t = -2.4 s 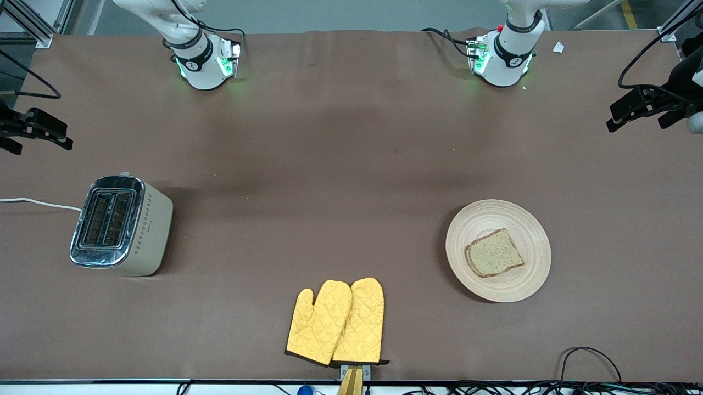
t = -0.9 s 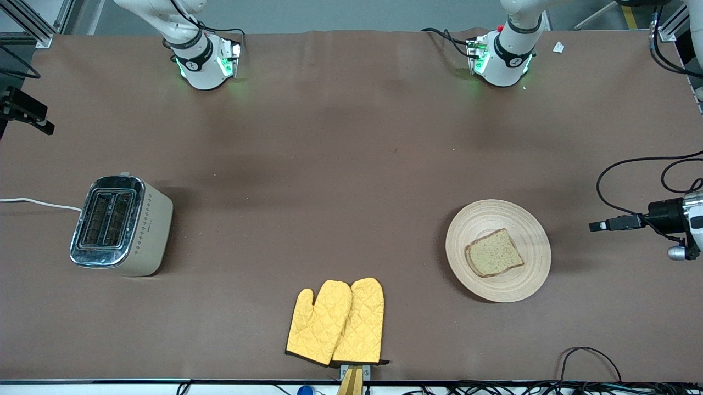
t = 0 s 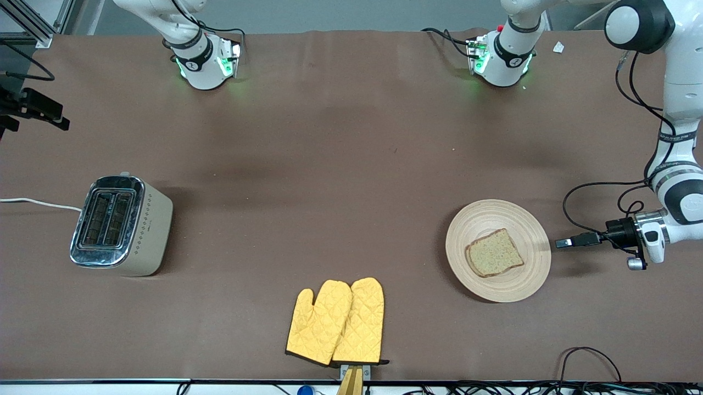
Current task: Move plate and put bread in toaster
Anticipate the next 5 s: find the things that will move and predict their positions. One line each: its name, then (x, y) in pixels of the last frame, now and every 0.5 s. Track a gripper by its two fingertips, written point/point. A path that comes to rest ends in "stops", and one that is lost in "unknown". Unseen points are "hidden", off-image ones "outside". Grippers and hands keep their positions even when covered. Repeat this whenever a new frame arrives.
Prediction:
round wooden plate: (498, 250) (498, 250) (498, 250) (497, 251) (464, 239) (422, 226) (366, 217) (329, 214) (321, 214) stops
slice of bread: (494, 253) (494, 253) (494, 253) (492, 254) (459, 243) (416, 230) (359, 221) (323, 218) (315, 218) stops
robot's left gripper: (557, 245)/(559, 245) (548, 250)/(550, 250) (540, 251)/(541, 251) (539, 251)/(540, 252) (520, 252)/(520, 253) (462, 236)/(462, 238) (399, 226)/(400, 227) (361, 221)/(363, 222) (360, 230)/(367, 234) (409, 265)/(426, 265) (509, 264)/(524, 263)
robot's right gripper: (23, 128)/(69, 127) (45, 148)/(86, 146) (106, 159)/(140, 157) (170, 198)/(202, 195) (200, 218)/(228, 216) (217, 232)/(244, 231) (232, 232)/(259, 230) (253, 225)/(278, 225) (268, 223)/(293, 225) (277, 221)/(298, 221) (279, 221)/(295, 221)

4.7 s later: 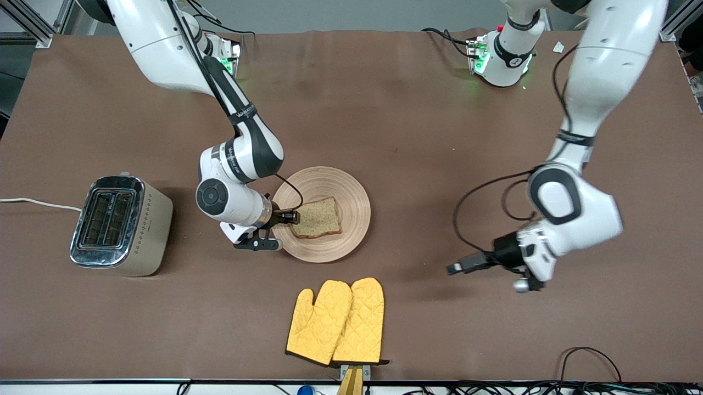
slice of bread: (315, 218) (315, 218) (315, 218) (315, 218) (314, 220) (305, 226) (262, 233) (196, 239) hidden hidden (99, 224)
robot's left gripper: (447, 272)/(461, 271) (530, 249)/(549, 248) (579, 188)/(618, 191) (611, 145)/(658, 146) (611, 141)/(659, 140) (606, 139)/(654, 139) (610, 134)/(659, 134) (610, 134)/(659, 134) (611, 134)/(660, 134) (614, 134)/(664, 133) (619, 134)/(668, 133)
robot's right gripper: (278, 221)/(297, 221) (279, 221)/(296, 221) (283, 222)/(298, 220) (285, 222)/(298, 221) (289, 222)/(297, 221) (285, 227)/(285, 226) (247, 229)/(247, 229) (174, 228)/(175, 228) (90, 233)/(91, 233) (58, 226)/(58, 226) (60, 209)/(61, 209)

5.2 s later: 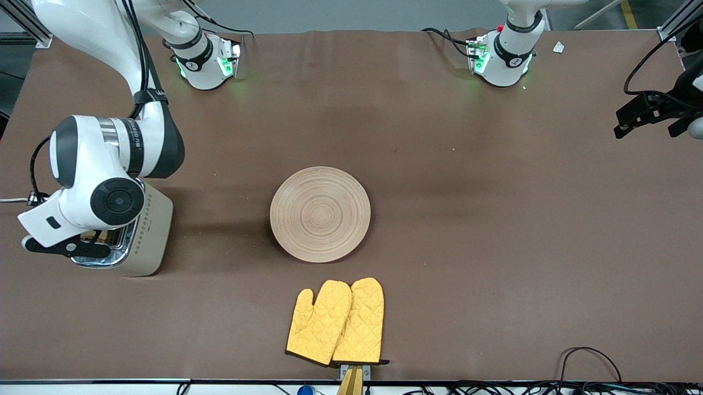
slice of bread: (99, 224) (107, 223) (110, 223) (110, 223) (110, 223) (108, 223) (108, 223) (110, 224) hidden hidden (114, 224)
robot's right gripper: (61, 206)/(62, 206) (70, 202)/(71, 202) (74, 203)/(75, 203) (78, 205)/(79, 205) (76, 204)/(77, 204) (73, 202)/(74, 202) (73, 206)/(74, 206) (78, 213)/(78, 214) (94, 222)/(95, 223) (109, 223)/(115, 224) (98, 224)/(136, 229)

